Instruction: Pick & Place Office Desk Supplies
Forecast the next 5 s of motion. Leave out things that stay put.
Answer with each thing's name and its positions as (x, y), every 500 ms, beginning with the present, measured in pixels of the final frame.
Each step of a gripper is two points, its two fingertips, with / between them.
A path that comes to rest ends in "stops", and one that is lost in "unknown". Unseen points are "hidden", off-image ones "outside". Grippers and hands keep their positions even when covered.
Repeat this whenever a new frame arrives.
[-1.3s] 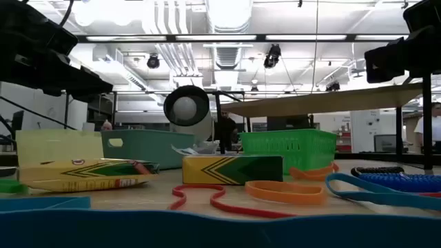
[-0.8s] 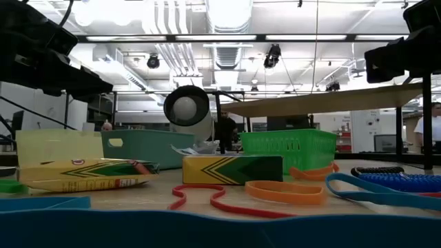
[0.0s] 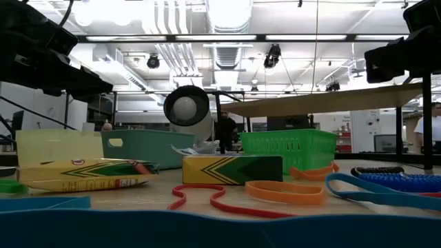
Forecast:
robot's left gripper: (111, 89)/(100, 84) (111, 89)/(99, 84) (111, 89)/(99, 84) (111, 89)/(99, 84) (111, 89)/(99, 84) (111, 89)/(100, 84) (111, 89)/(100, 84) (111, 81)/(100, 70) (122, 74)/(114, 62) (140, 89)/(133, 78) (119, 91)/(112, 76)

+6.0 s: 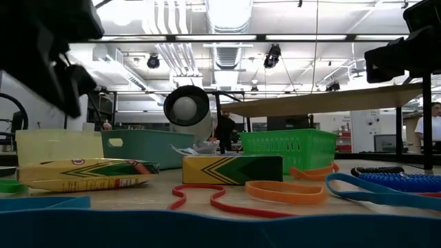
green rubber band: (11, 187) (11, 187) (11, 187) (11, 187) (12, 189) (33, 157) (93, 94) (162, 55) (223, 69) (278, 103) (278, 132)
robot's left gripper: (76, 119)/(57, 107) (18, 164)/outside (28, 171)/outside (33, 189)/outside (10, 189)/(8, 189) (21, 169)/(20, 170) (117, 54)/(117, 54) (169, 42)/(169, 41) (220, 58)/(220, 58) (275, 91)/(275, 91) (272, 127)/(272, 127)

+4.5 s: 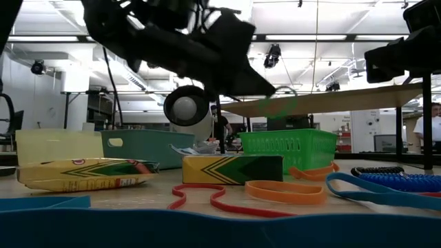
green rubber band: (278, 103) (278, 132) hidden hidden hidden hidden hidden hidden hidden hidden hidden
robot's left gripper: (275, 91)/(275, 91) (272, 127)/(272, 127) (271, 128)/(273, 128) (270, 128)/(275, 127) (276, 93)/(282, 90) (259, 41)/(261, 36) (183, 6)/outside (177, 34)/(176, 21) (116, 70)/(115, 53) (53, 121)/(44, 106) (43, 178)/(31, 178)

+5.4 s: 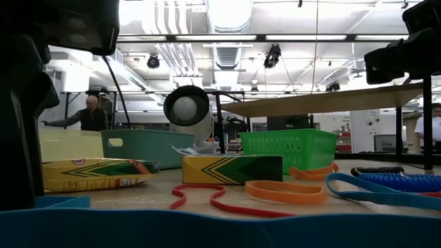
blue rubber band: (41, 205) (43, 205) (45, 196) (101, 136) (221, 47) (263, 65) (271, 98) (276, 118) hidden hidden hidden
robot's left gripper: (37, 205)/(25, 213) (23, 223)/(10, 231) (13, 229)/(13, 229) (106, 110)/(106, 110) (228, 28)/(228, 28) (262, 53)/(262, 52) (264, 89)/(264, 89) (273, 113)/(273, 113) (261, 137)/(261, 136) (262, 133)/(268, 131) (257, 85)/(262, 79)

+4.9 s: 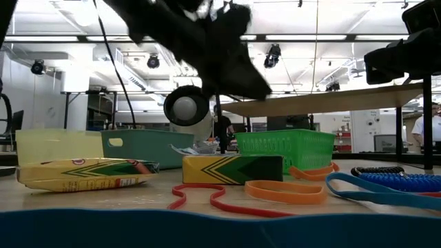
red rubber band: (222, 204) (222, 204) (222, 204) (222, 204) (222, 204) (222, 204) (222, 204) (222, 204) (223, 205) (224, 196) (223, 149)
robot's left gripper: (263, 97)/(269, 91) (230, 71)/(235, 68) (203, 73)/(206, 60) (220, 112)/(215, 109) (238, 168)/(230, 174) (241, 187)/(231, 195) (241, 181)/(228, 186) (222, 200)/(204, 209) (218, 203)/(209, 209) (221, 198)/(221, 198) (250, 83)/(250, 83)

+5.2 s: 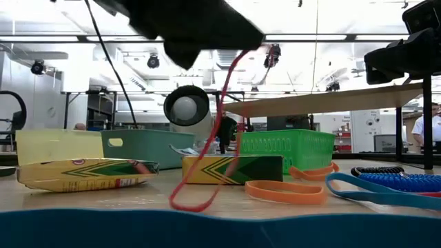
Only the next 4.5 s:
red rubber band: (223, 130) (242, 115) (261, 101) (265, 110) (265, 128) hidden hidden hidden hidden hidden
robot's left gripper: (258, 41)/(258, 41) outside (279, 27)/(279, 27) (275, 67)/(275, 67) (275, 113)/(275, 113) (264, 128)/(264, 128) (260, 131)/(267, 128) (280, 76)/(287, 68) (261, 35)/(261, 26) (261, 115)/(253, 118)

